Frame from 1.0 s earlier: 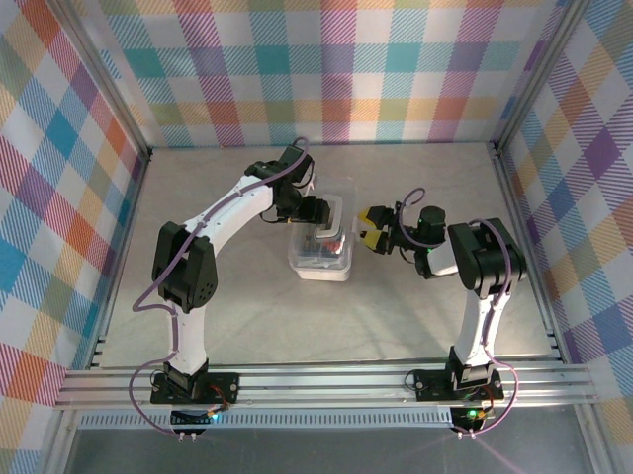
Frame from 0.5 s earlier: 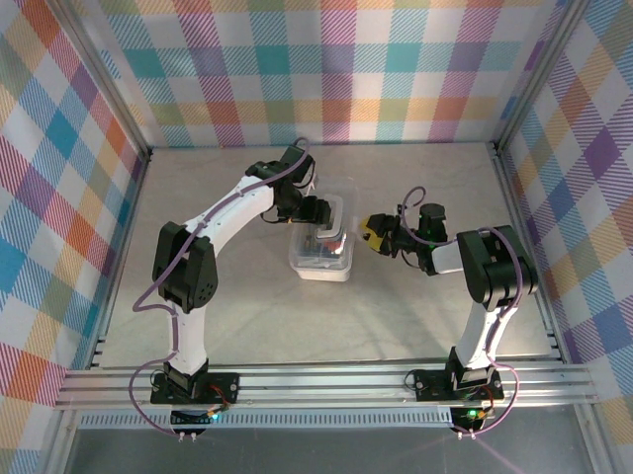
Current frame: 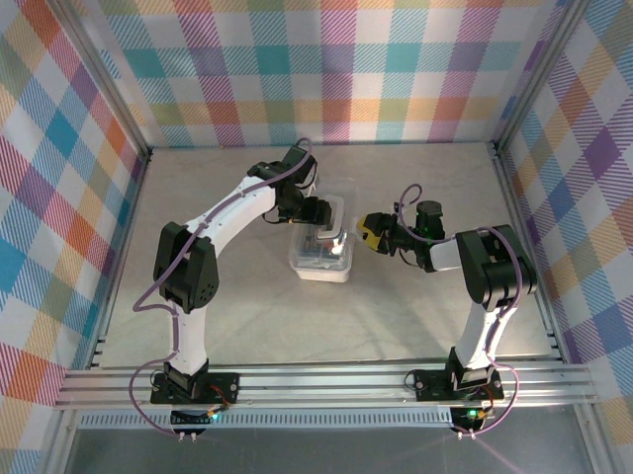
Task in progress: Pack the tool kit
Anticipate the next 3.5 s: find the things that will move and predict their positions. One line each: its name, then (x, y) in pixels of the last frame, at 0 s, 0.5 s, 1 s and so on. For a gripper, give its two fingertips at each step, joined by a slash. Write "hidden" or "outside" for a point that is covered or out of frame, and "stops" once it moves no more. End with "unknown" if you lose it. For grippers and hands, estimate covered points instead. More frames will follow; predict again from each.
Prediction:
robot's left gripper: (299, 220)/(322, 221) (298, 220)/(321, 222) (298, 220)/(321, 222) (299, 221)/(323, 223) (296, 223)/(327, 222) (279, 193)/(316, 193) (225, 221)/(263, 222) (190, 232)/(225, 227)
robot's right gripper: (357, 224)/(360, 235) (357, 229)/(360, 239) (358, 236)/(363, 246) (353, 234)/(358, 244) (357, 232)/(365, 243) (387, 200)/(405, 213) (401, 209)/(436, 208) (406, 227)/(439, 217)

